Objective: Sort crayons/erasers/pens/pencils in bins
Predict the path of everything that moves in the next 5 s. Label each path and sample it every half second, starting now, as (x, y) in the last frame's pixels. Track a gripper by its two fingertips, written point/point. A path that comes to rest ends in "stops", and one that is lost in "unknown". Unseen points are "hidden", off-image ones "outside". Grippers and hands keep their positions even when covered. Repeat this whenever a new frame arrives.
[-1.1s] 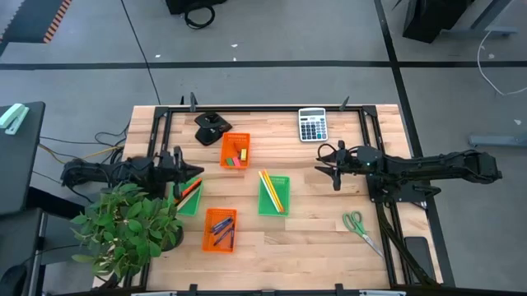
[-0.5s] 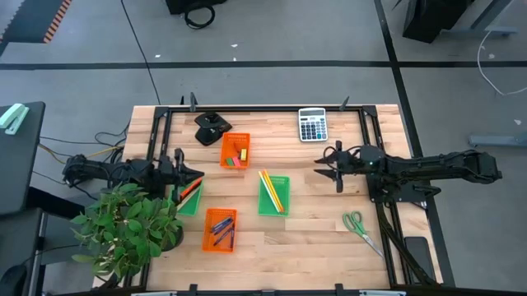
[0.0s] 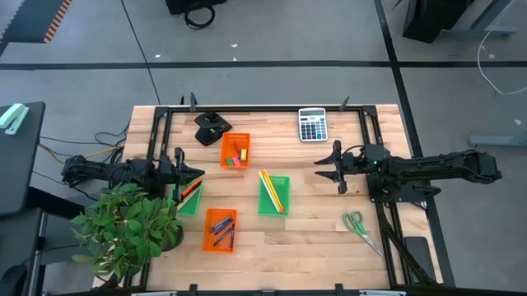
robot's right gripper: (314, 171)/(314, 163) (314, 166)/(315, 158) (318, 165)/(319, 159) (320, 167)/(320, 165) (323, 161)/(323, 160) stops

